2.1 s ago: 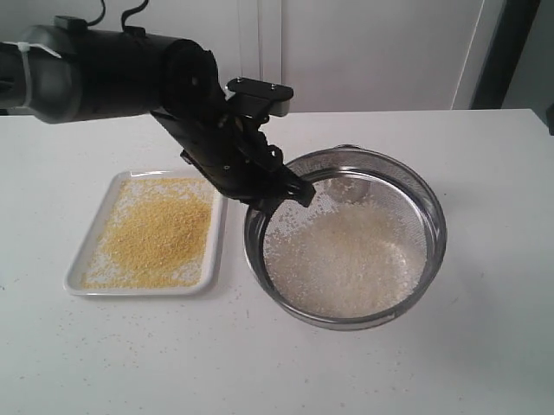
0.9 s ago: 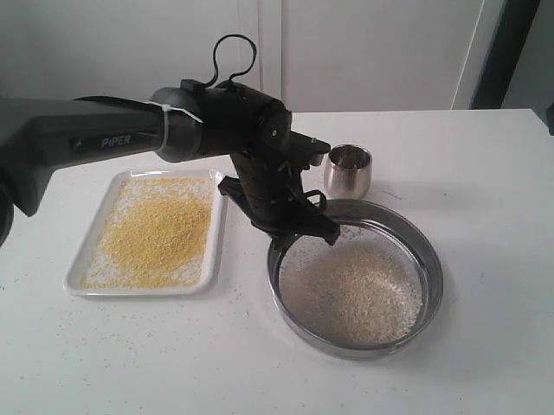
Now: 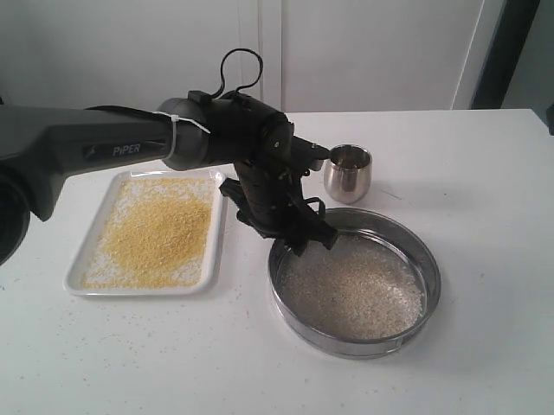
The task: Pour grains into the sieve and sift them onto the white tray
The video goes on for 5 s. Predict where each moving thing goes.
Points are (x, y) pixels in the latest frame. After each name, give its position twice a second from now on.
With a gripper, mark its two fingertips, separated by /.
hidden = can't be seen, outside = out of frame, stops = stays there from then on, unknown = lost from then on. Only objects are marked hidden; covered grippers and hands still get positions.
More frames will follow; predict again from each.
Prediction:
robot's left gripper: (290, 254)/(333, 274) (289, 249)/(333, 270) (297, 227)/(301, 228) (216, 216)/(219, 217) (115, 190)/(118, 191) (61, 177)/(65, 177) (7, 184)/(12, 184) outside outside outside outside

